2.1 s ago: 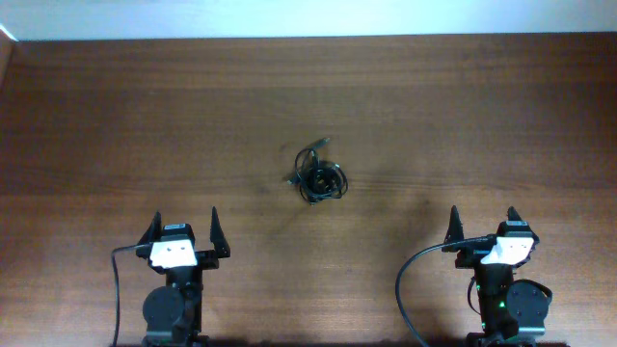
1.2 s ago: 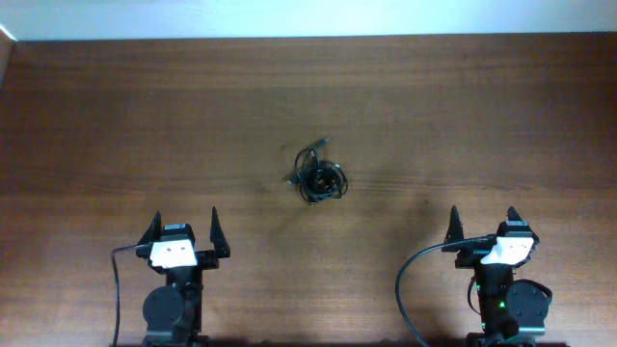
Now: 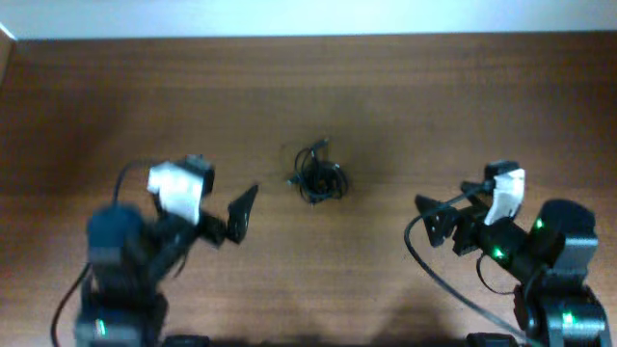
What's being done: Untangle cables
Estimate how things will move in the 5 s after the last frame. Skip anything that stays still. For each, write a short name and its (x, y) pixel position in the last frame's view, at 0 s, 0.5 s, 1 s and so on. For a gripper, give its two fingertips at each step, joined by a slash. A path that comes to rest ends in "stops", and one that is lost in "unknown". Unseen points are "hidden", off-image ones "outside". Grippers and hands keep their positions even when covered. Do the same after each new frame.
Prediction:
long thin black cable: (317, 172) (317, 172) (317, 172) (332, 172) (342, 162) (332, 146) (329, 127) (311, 155) (300, 192) (304, 205) (325, 167)
thick black USB cable: (321, 179) (321, 179) (321, 179) (334, 189) (348, 204) (347, 217) (347, 221) (355, 212) (361, 208) (361, 208) (360, 199)
small coiled black cable: (323, 181) (323, 181) (323, 181) (330, 191) (337, 202) (335, 202) (334, 202) (353, 194) (362, 192) (362, 192) (359, 184)
robot's left gripper: (203, 158)/(254, 183) (262, 158)/(303, 165) (288, 161)/(308, 164) (336, 149)/(336, 149) (343, 119)/(343, 119) (299, 97)/(299, 97) (300, 47)/(300, 47) (222, 108)/(222, 108) (232, 162)/(272, 141) (282, 191)/(313, 212) (319, 146)/(319, 146)
robot's right gripper: (418, 198)/(458, 184) (401, 205)/(438, 209) (398, 202)/(436, 205) (391, 192)/(427, 203) (357, 183)/(387, 196) (360, 190)/(392, 199) (338, 197)/(364, 195) (384, 199)/(384, 199) stops

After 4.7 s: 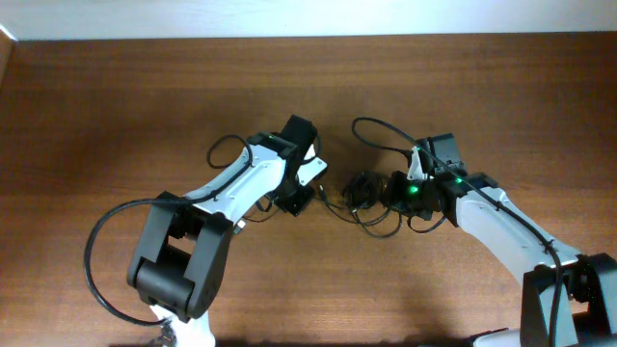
long thin black cable: (307, 204) (337, 143) (304, 104) (251, 130) (273, 140) (278, 141) (286, 144) (301, 150) (303, 136) (315, 109) (318, 97)
thick black USB cable: (361, 207) (360, 193) (359, 197) (359, 198) (354, 188) (354, 188) (354, 188) (353, 188) (347, 189) (339, 176) (313, 174)
small coiled black cable: (362, 192) (358, 178) (354, 191) (356, 193) (355, 187) (355, 187) (355, 187) (354, 187) (348, 186) (345, 171) (327, 157)
robot's left gripper: (292, 205)/(292, 205) (325, 100)/(325, 100) (276, 27)/(276, 27) (144, 71)/(144, 71) (172, 119)/(218, 103) (166, 90)/(212, 74) (276, 134)/(317, 129) (281, 145)/(320, 130) (307, 154)/(307, 154) (345, 87)/(345, 87) (301, 46)/(301, 46)
robot's right gripper: (382, 198)/(383, 199) (386, 197)/(388, 198) (387, 197)/(391, 199) (393, 199)/(400, 202) (384, 195)/(409, 206) (380, 193)/(413, 207) stops

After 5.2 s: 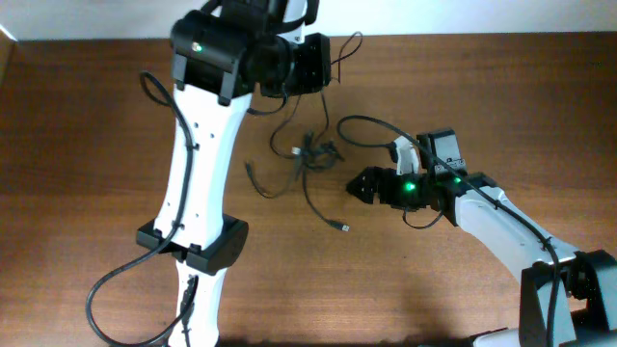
long thin black cable: (315, 98) (315, 100) (297, 105) (269, 110) (230, 109) (175, 97) (143, 89) (137, 87) stops
small coiled black cable: (316, 154) (343, 165) (360, 177) (369, 190) (375, 198) stops
robot's left gripper: (327, 76)/(327, 76) (338, 79)/(338, 79) (295, 63)/(295, 63) (264, 55)/(264, 55) (203, 42)/(204, 41) (64, 30)/(76, 15) (86, 106)/(114, 73) (161, 130)/(193, 107) (186, 119)/(212, 97) (161, 92)/(197, 69) (192, 126)/(214, 108)
robot's right gripper: (349, 188)/(378, 195) (332, 168)/(359, 175) (387, 178)/(409, 189) (378, 173)/(414, 193) stops

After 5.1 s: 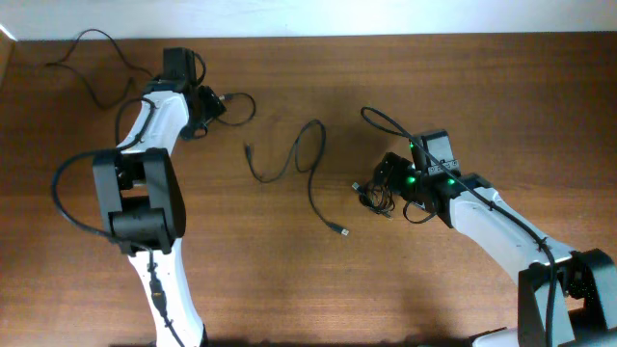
long thin black cable: (137, 85) (126, 67) (120, 74) (122, 90) (122, 88) (122, 85) (122, 83) (121, 82) (119, 80) (108, 69) (104, 67)
robot's left gripper: (194, 128)/(215, 111) (165, 53)/(165, 53) (97, 93)/(130, 64) (136, 146)/(158, 129) (146, 145)/(146, 145) (94, 45)/(104, 32) (73, 128)/(101, 94) (151, 133)/(185, 113) (133, 128)/(170, 114) (125, 97)/(156, 94) (99, 55)/(142, 46)

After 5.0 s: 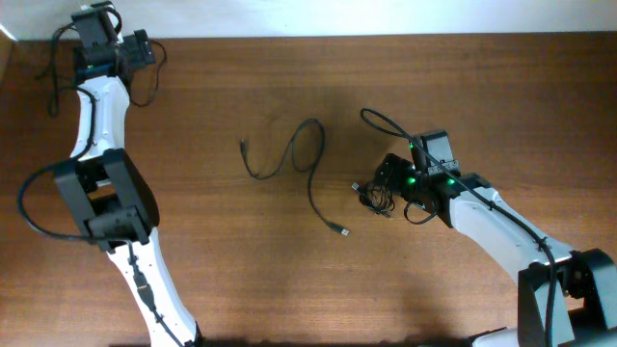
thick black USB cable: (297, 167) (297, 167) (297, 167) (297, 167) (305, 158) (316, 144) (293, 156) (288, 158) (283, 155) (285, 155) (298, 126)
robot's left gripper: (100, 54)/(143, 44) (139, 67)/(180, 52) (221, 107)/(260, 97) (236, 117)/(274, 108) (288, 149)/(299, 151) (297, 122)/(304, 123) (299, 122)/(306, 124) (290, 124)/(310, 127) (247, 128)/(275, 124) (268, 141)/(268, 141) (282, 115)/(282, 115)
robot's right gripper: (378, 172)/(414, 191) (382, 170)/(418, 190) (423, 170)/(462, 196) (405, 167)/(440, 191) (399, 175)/(434, 199) (373, 171)/(405, 187) (354, 180)/(378, 180) (355, 179)/(380, 180) (356, 179)/(383, 180) (357, 179)/(384, 181) (354, 176)/(378, 180)

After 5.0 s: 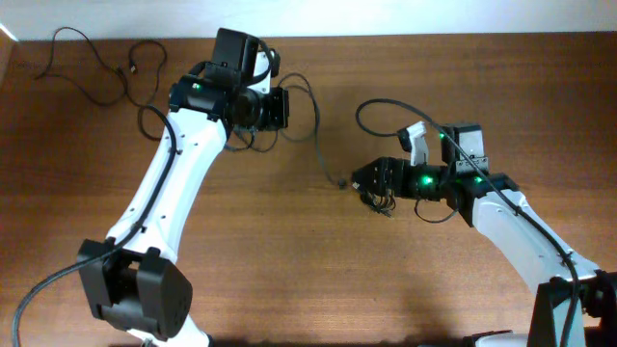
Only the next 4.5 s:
thick black USB cable: (298, 126) (327, 153) (336, 167) (317, 164) (309, 164) (303, 160) (305, 136) (308, 113) (287, 147) (299, 169)
small coiled black cable: (375, 198) (375, 198) (375, 198) (372, 196) (365, 193) (360, 190) stops
robot's left gripper: (282, 115)/(282, 115) (321, 141)/(321, 141) (319, 154)/(319, 154) (294, 151)/(294, 151) (330, 157)/(330, 157) (262, 155)/(262, 155) (312, 128)/(312, 128) (288, 93)/(288, 93) (265, 130)/(265, 130) (279, 146)/(279, 146)
robot's right gripper: (354, 176)/(378, 180) (352, 169)/(373, 177) (379, 177)/(391, 182) (368, 172)/(382, 179) (351, 179)/(359, 182) (364, 179)/(376, 183) (358, 176)/(376, 183) (335, 177)/(338, 177) (313, 159)/(333, 161) (317, 153)/(332, 155)

